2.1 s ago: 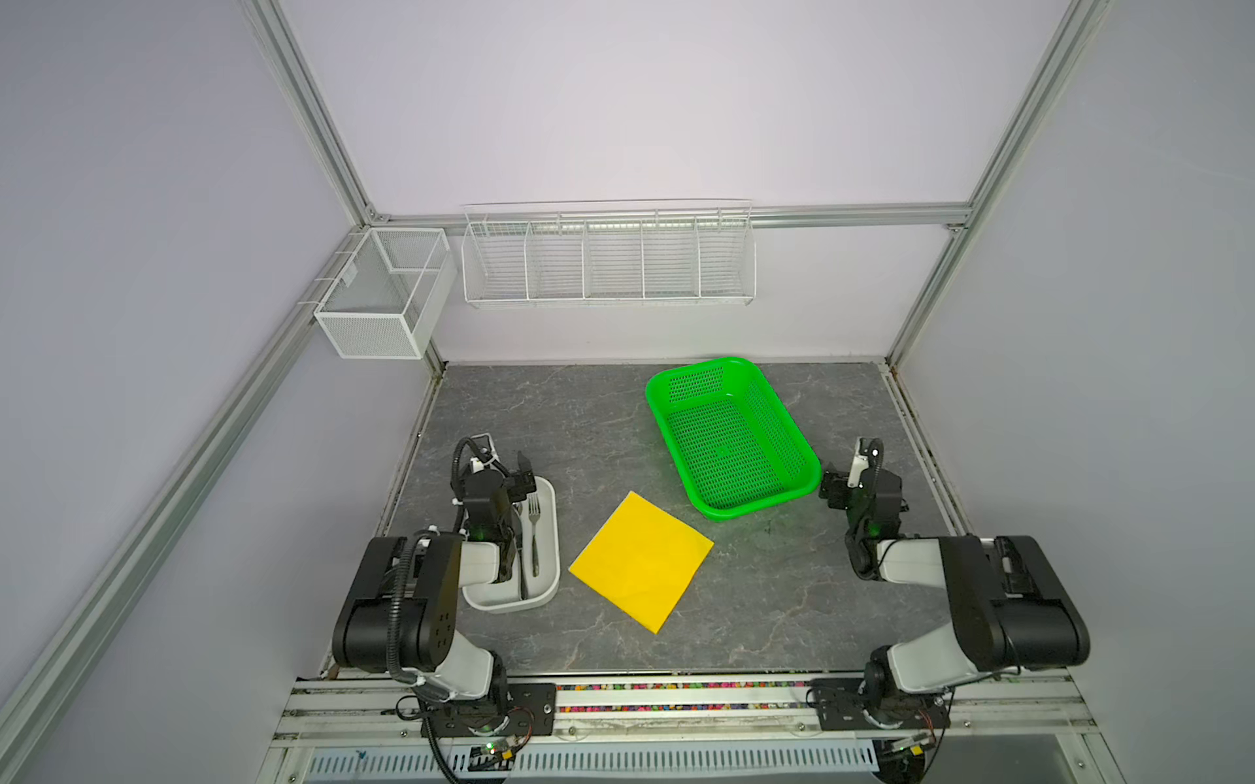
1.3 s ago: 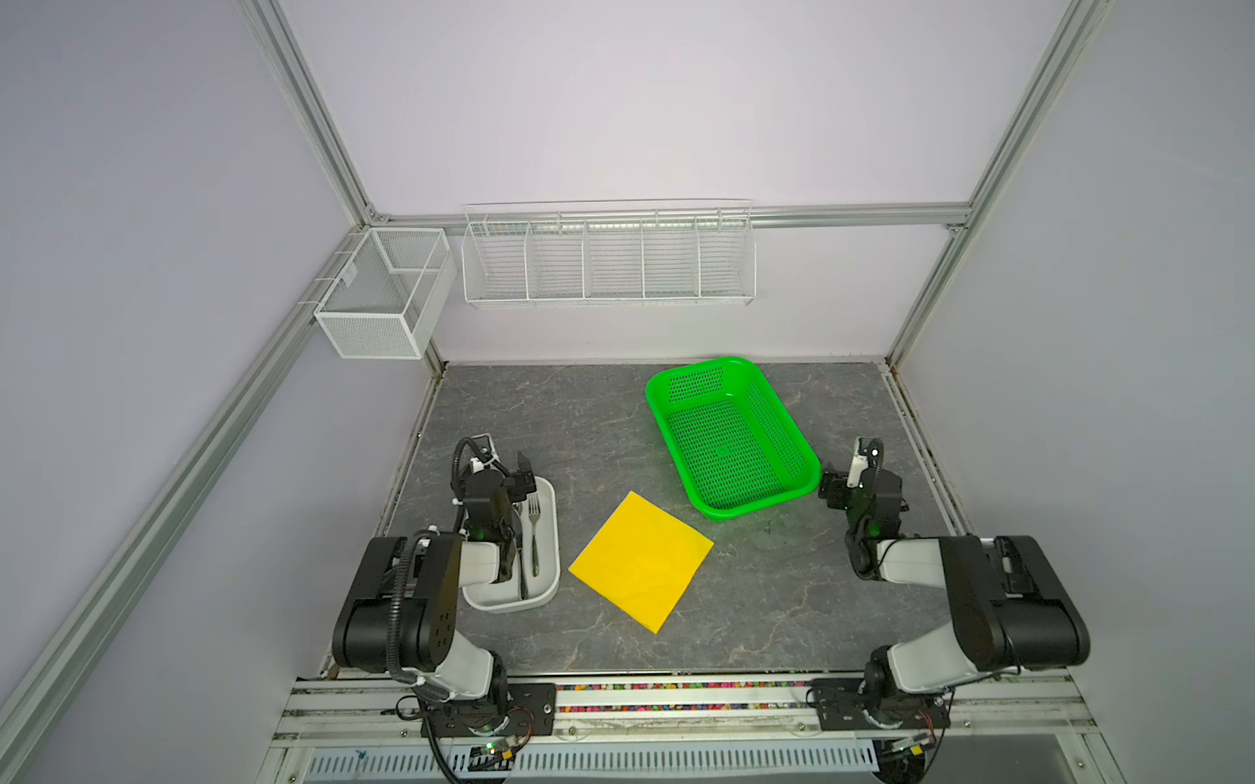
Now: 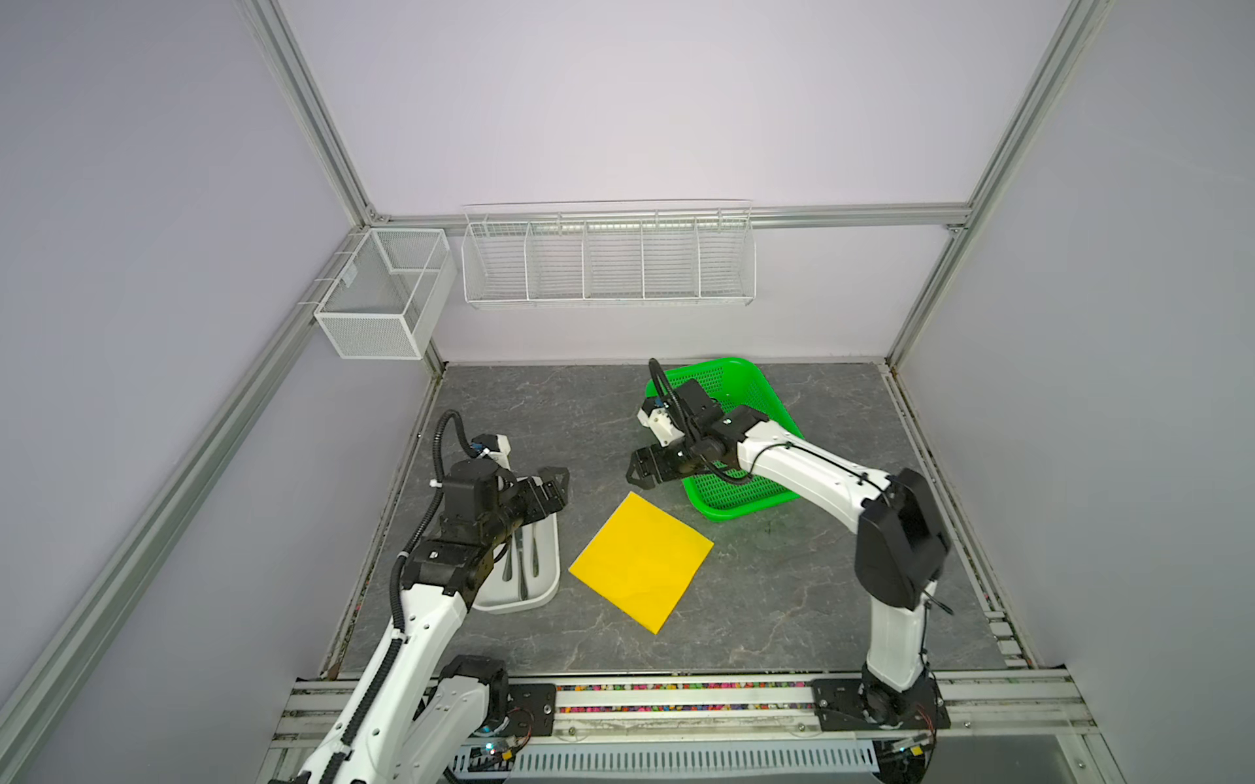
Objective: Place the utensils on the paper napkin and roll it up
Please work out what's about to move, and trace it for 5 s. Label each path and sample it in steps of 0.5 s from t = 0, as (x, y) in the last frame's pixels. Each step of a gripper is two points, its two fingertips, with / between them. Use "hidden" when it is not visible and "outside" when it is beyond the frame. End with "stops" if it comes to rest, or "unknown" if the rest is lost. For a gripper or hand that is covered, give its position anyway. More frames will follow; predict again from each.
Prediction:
green plastic basket: (731, 437) (745, 435) (781, 426) stops
yellow paper napkin: (641, 561) (641, 561) (641, 561) (642, 559) (643, 557) (663, 539) stops
white tray: (512, 543) (512, 543) (512, 543) (512, 543) (512, 543) (512, 543) (518, 537) (537, 506) stops
metal knife: (520, 553) (520, 553) (520, 553) (520, 553) (520, 553) (520, 553) (526, 545) (543, 514) stops
metal fork: (535, 535) (535, 535) (535, 535) (535, 535) (535, 535) (535, 535) (539, 531) (557, 502) stops
metal spoon: (510, 539) (510, 539) (510, 539) (510, 539) (510, 539) (510, 539) (516, 533) (533, 504) stops
left gripper: (563, 472)/(563, 500) (565, 480)/(565, 510) (551, 468)/(556, 499) (542, 469)/(551, 500) (541, 476)/(551, 506) (559, 484)/(569, 510) (578, 457)/(586, 480) (586, 423)/(594, 445) (512, 512)/(547, 504) (518, 514)/(551, 509) (524, 517)/(554, 514)
right gripper: (639, 486)/(630, 470) (637, 466)/(630, 445) (669, 479)/(661, 457) (660, 510)/(653, 489) (645, 551)/(639, 529) (663, 533)/(657, 512) (673, 531)/(667, 510) (680, 533)/(675, 510) (671, 525)/(665, 500) stops

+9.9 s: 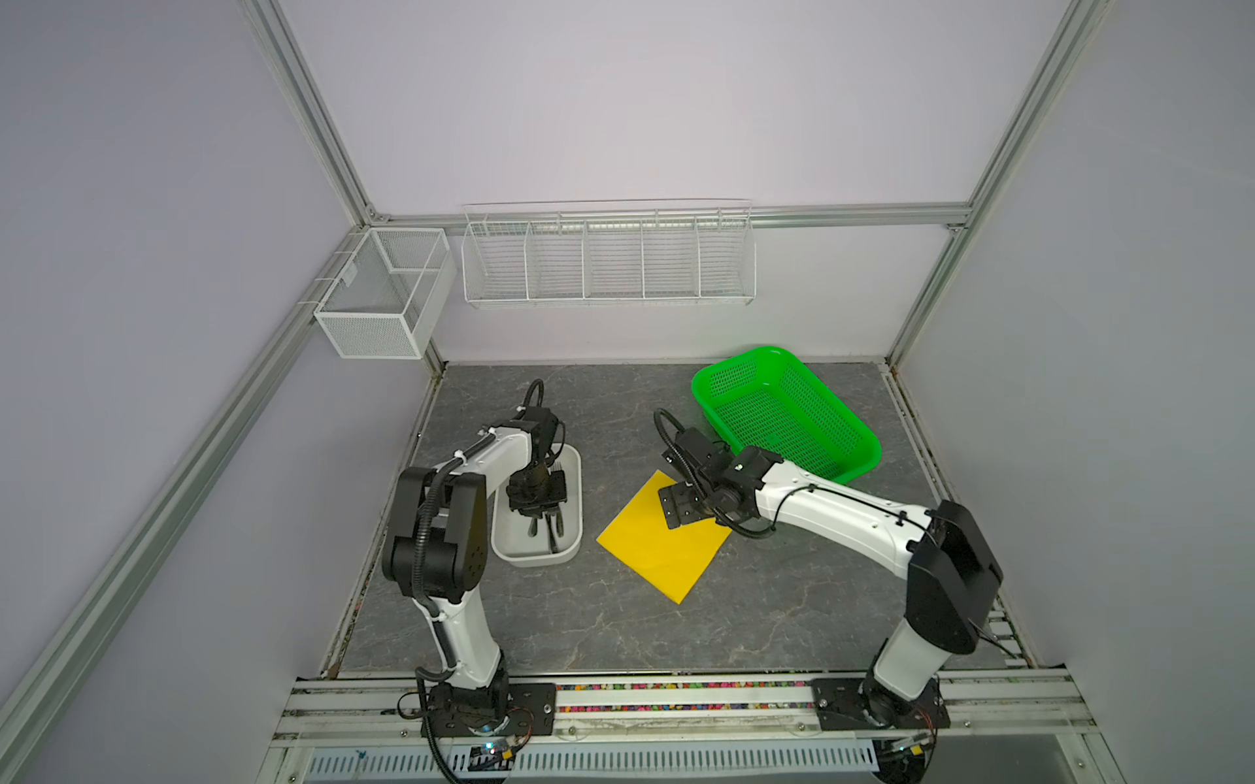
right gripper: (671, 527)/(663, 498) (671, 527)/(663, 498) (668, 526)/(660, 497) (665, 525)/(657, 496) (645, 522)/(636, 494) (620, 517)/(610, 493) (618, 521)/(608, 498) (629, 528)/(620, 504) (637, 529)/(627, 506) stops

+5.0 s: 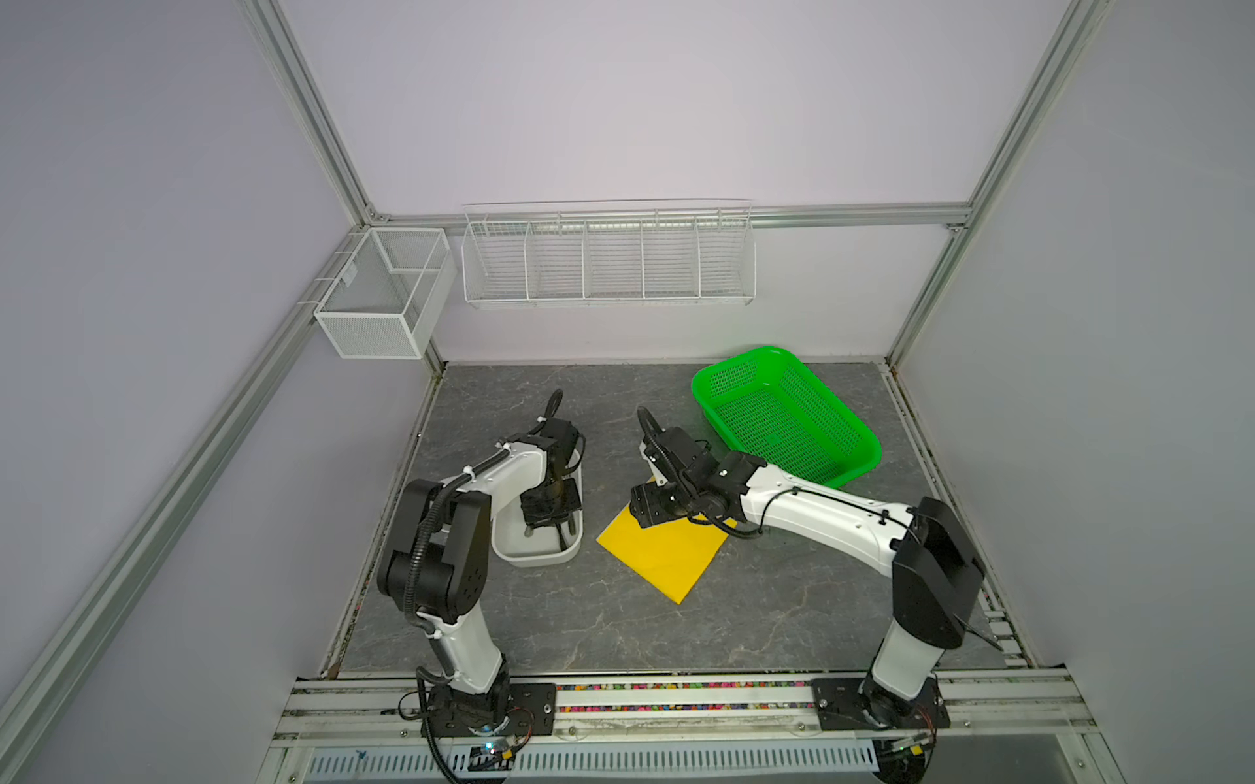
metal knife: (553, 510) (550, 502) (549, 496) (556, 492) (603, 492) (644, 502) (666, 507) stops
left gripper: (549, 521)/(559, 519) (546, 512)/(556, 510) (545, 504)/(555, 502) (551, 500)/(560, 498) (597, 496)/(606, 494) (639, 508)/(649, 506) (662, 512)/(672, 511) (665, 516)/(675, 514) (662, 519)/(675, 517) (656, 518)/(676, 516) (642, 498)/(666, 495)
right gripper: (641, 525)/(631, 502) (640, 527)/(630, 503) (629, 525)/(615, 507) (633, 523)/(619, 506) (674, 514)/(663, 491) (699, 519)/(690, 494) (711, 521)/(703, 496) stops

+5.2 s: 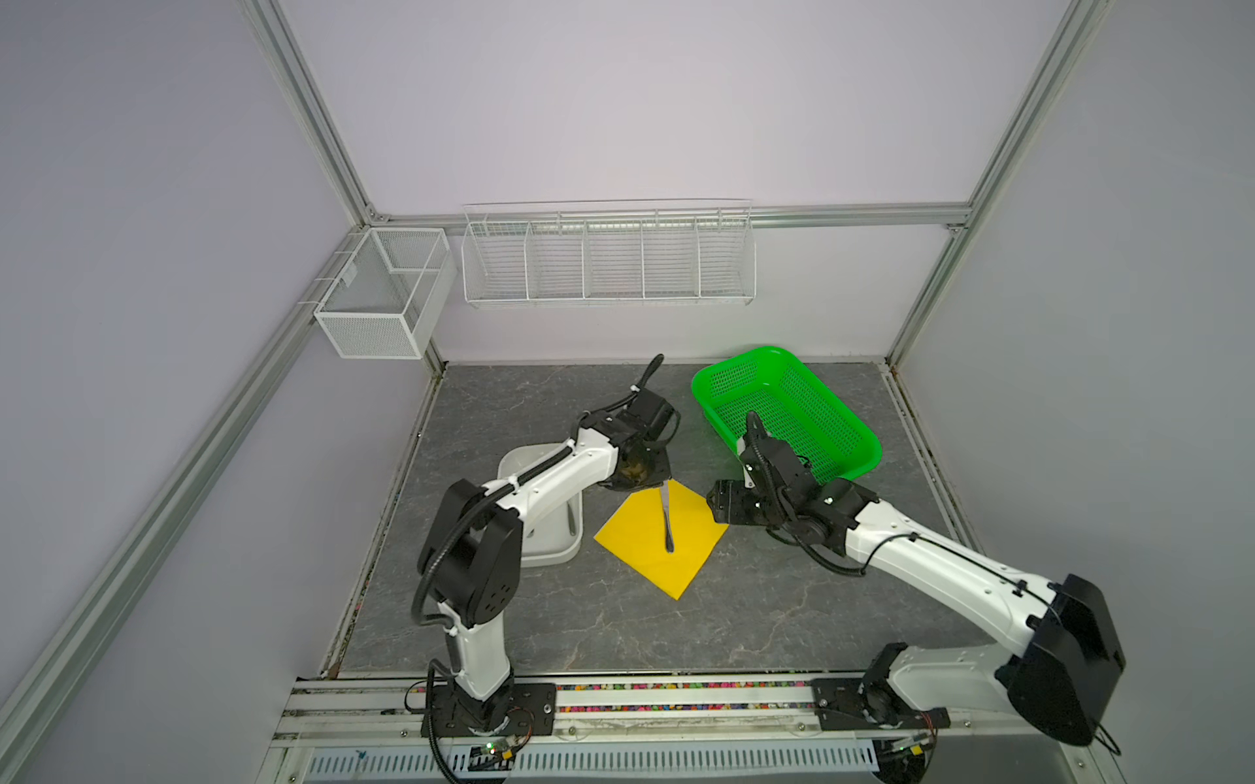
metal fork: (567, 500) (567, 500) (567, 500) (567, 500) (560, 499) (566, 487) (602, 486) (641, 502) (651, 506) stops
left gripper: (633, 486)/(659, 482) (537, 490)/(565, 484) (545, 494)/(568, 490) (553, 499)/(572, 497) (552, 499)/(564, 497) (560, 486)/(570, 484) (596, 484)/(606, 483) (635, 500)/(645, 500) (646, 504)/(656, 504) stops
right gripper: (716, 521)/(708, 496) (677, 521)/(663, 498) (668, 524)/(655, 501) (659, 527)/(647, 505) (660, 526)/(648, 504) (672, 523)/(661, 498) (687, 521)/(679, 493) (698, 520)/(693, 492) stops

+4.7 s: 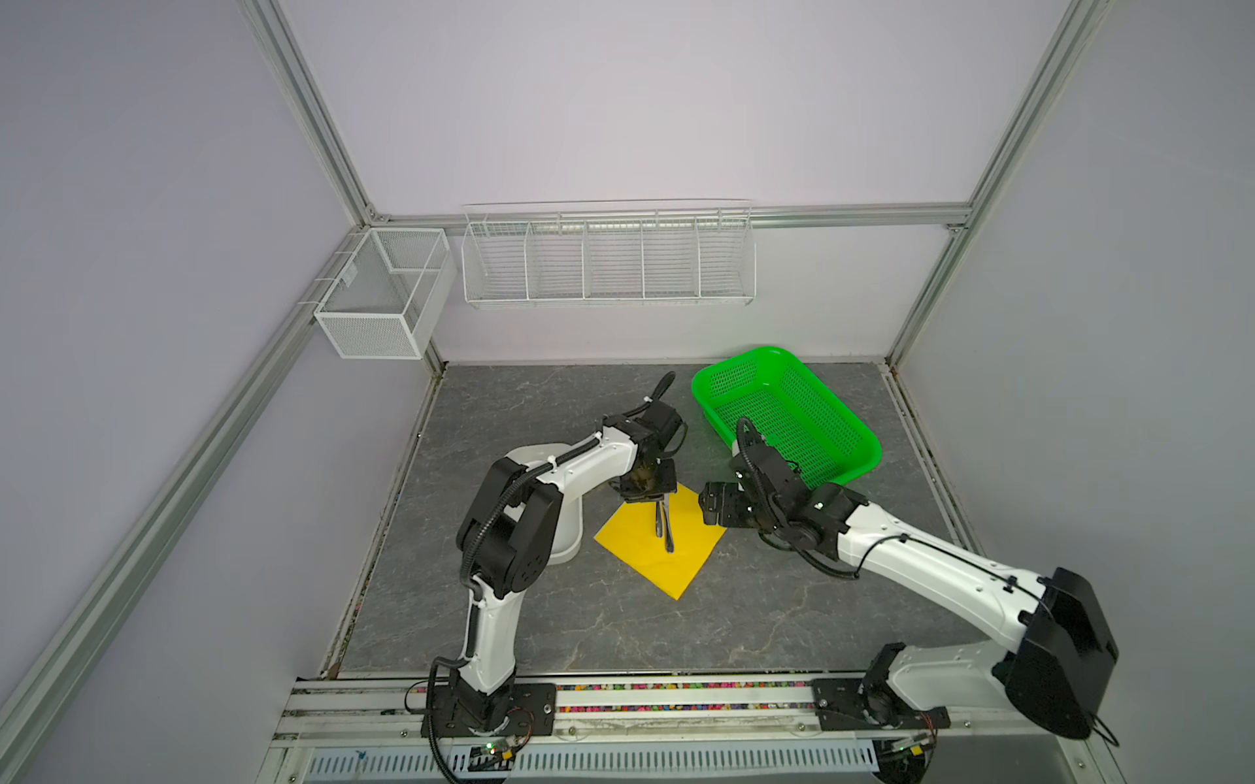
metal spoon: hidden hidden hidden hidden hidden (533, 500) (533, 500) (532, 500) (536, 501) (543, 503) (559, 492)
left gripper: (651, 498)/(661, 498) (651, 502)/(661, 502) (649, 505)/(662, 504) (647, 508)/(663, 506) (587, 504)/(607, 500) (528, 501)/(552, 495) (517, 498)/(541, 494) (521, 496)/(540, 492) (528, 496)/(541, 494) (536, 497)/(546, 495) (552, 485)/(562, 483)
right gripper: (706, 523)/(700, 498) (706, 523)/(700, 498) (707, 524)/(701, 498) (708, 525)/(702, 498) (687, 525)/(678, 500) (667, 525)/(654, 501) (663, 525)/(649, 502) (664, 527)/(651, 503) (665, 527)/(653, 504) (665, 527)/(653, 504) (674, 525)/(663, 500)

